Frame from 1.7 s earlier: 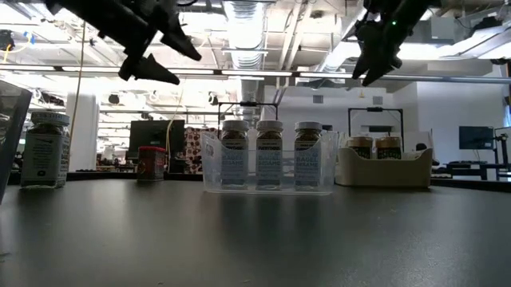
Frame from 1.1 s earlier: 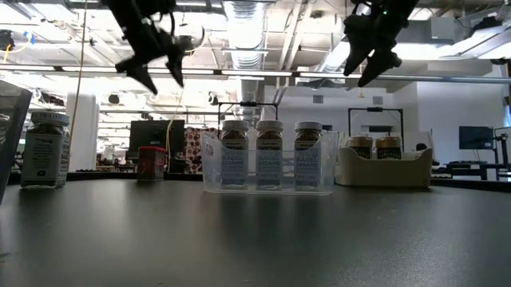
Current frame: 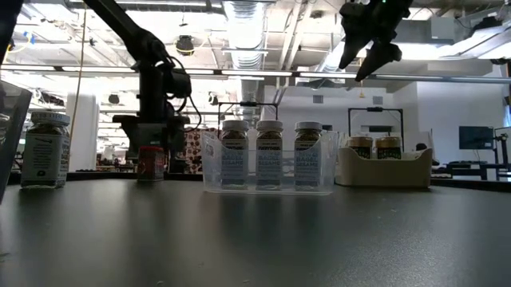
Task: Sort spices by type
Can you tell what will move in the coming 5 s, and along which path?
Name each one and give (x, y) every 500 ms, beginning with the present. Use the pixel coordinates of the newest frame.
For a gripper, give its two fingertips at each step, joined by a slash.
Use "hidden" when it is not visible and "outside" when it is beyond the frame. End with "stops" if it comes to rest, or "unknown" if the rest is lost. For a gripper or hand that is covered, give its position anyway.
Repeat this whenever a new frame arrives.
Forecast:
small red spice tin: (151, 164) (150, 164) (164, 133) (181, 93) (150, 47) (117, 20) hidden hidden hidden hidden hidden
transparent plastic bin: (10, 136) (10, 136) (10, 136) (10, 136) (10, 136) (10, 136) (10, 136) (10, 136) (10, 136) (10, 136) (5, 118)
robot's left gripper: (142, 150)/(167, 151) (147, 150)/(163, 151) (146, 150)/(158, 151) (179, 100)/(188, 97) (171, 36)/(172, 19) outside outside outside outside outside outside
robot's right gripper: (339, 69)/(356, 82) (339, 67)/(356, 80) (373, 74)/(384, 83) (378, 61)/(384, 75) (395, 48)/(390, 65) (405, 41)/(395, 61) (406, 42)/(394, 60) (403, 43)/(392, 60) (399, 41)/(390, 59) stops

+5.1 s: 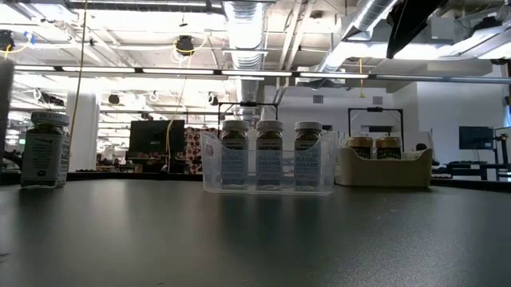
transparent plastic bin: (4, 113) (8, 133) (2, 102) (8, 134) stops

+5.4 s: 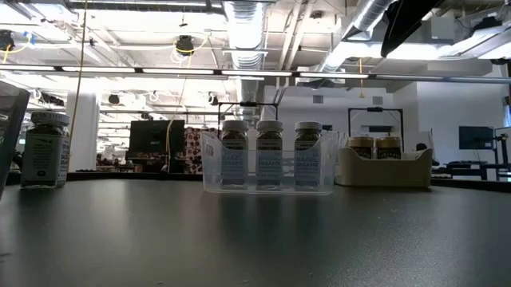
white-lidded bagel seasoning jar: (46, 151) (46, 151) (46, 151) (46, 151) (46, 151) (46, 151) (46, 151) (46, 151) (46, 151) (46, 151) (56, 146)
robot's left gripper: outside outside outside (150, 24)/(175, 11) (142, 62)/(157, 70) (142, 81)/(160, 88) (122, 86)/(157, 90) (96, 86)/(135, 94) (31, 88)/(80, 94) (24, 113)/(75, 119) (25, 132)/(74, 137)
robot's right gripper: (392, 40)/(382, 57) (376, 28)/(368, 48) (376, 27)/(367, 48) (368, 28)/(367, 51) (355, 33)/(368, 56) (385, 83)/(405, 90) (378, 104)/(383, 117) (384, 104)/(382, 115) stops

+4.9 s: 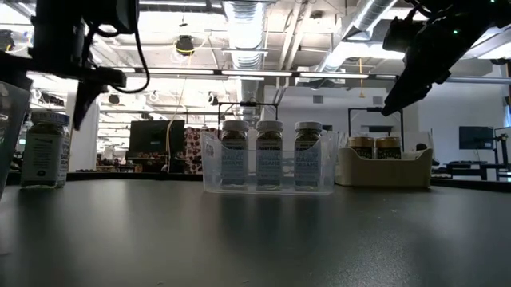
white-lidded bagel seasoning jar: (46, 151) (93, 128) (139, 105) (220, 59) (266, 58) (265, 83) (260, 99) (255, 113) (253, 126) (254, 140) (257, 148)
robot's left gripper: (26, 126)/(75, 131) (21, 144)/(62, 149) (90, 135)/(114, 132) (224, 40)/(232, 30) (273, 58)/(272, 51) (260, 103)/(257, 99) (260, 109)/(256, 103) (259, 110)/(255, 105) (257, 128)/(252, 124) (261, 132)/(254, 128) (267, 131)/(264, 127)
robot's right gripper: (385, 104)/(382, 115) (384, 104)/(382, 115) (384, 103)/(382, 115) (381, 109)/(380, 119) (379, 122)/(382, 132) stops

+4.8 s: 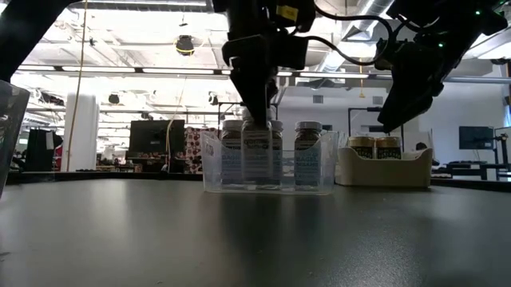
robot's left gripper: (266, 131)/(263, 127) (267, 131)/(264, 127) (267, 131)/(263, 127) (264, 102)/(261, 95) (243, 40)/(239, 27) (205, 74)/(194, 65) (160, 76)/(149, 62) (135, 50)/(113, 31) (133, 65)/(107, 50) (133, 80)/(108, 66) (133, 81)/(109, 67)
robot's right gripper: (378, 122)/(382, 132) (378, 121)/(383, 132) (377, 121)/(383, 133) (378, 121)/(383, 133) (378, 121)/(383, 133) (378, 121)/(383, 133) (374, 118)/(380, 131) (367, 112)/(375, 127) (369, 106)/(372, 122) (396, 95)/(385, 108) (421, 37)/(397, 62)

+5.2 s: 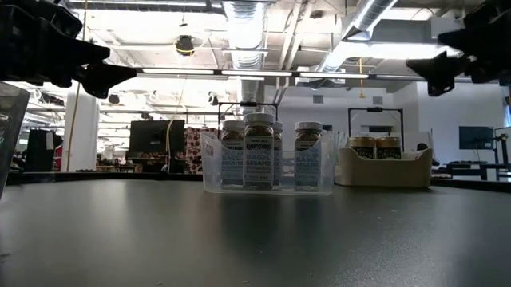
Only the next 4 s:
robot's right gripper: (438, 39)/(406, 64) (444, 51)/(409, 72) (417, 93)/(395, 104) (414, 125)/(394, 131) stops

